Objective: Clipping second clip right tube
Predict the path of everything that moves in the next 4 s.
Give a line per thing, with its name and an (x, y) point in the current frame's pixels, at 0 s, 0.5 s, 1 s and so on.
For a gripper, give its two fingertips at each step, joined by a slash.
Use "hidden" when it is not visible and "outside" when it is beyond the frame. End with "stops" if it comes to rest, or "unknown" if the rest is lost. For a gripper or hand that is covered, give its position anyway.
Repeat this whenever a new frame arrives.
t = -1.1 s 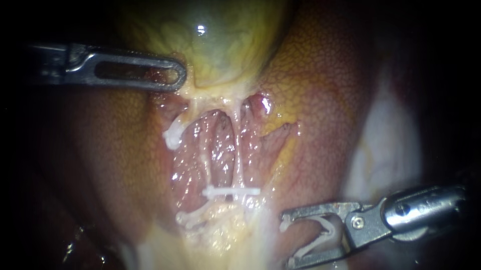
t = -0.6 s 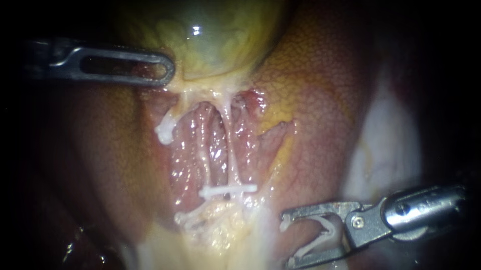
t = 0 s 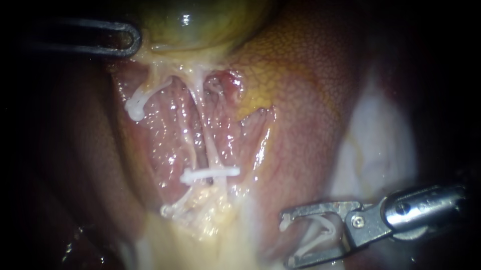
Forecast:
white surgical clip: (313, 233) (302, 205) (283, 173) (263, 147) (238, 140) (221, 154) (217, 157) (212, 160) (208, 164)
right gripper: (282, 215)/(289, 263) (271, 185)/(274, 235) (254, 154)/(251, 203) (237, 129)/(226, 175) (213, 124)/(201, 167) (192, 141)/(184, 182) (186, 150)/(179, 183) (180, 160)/(174, 183) (174, 170)/(169, 184)

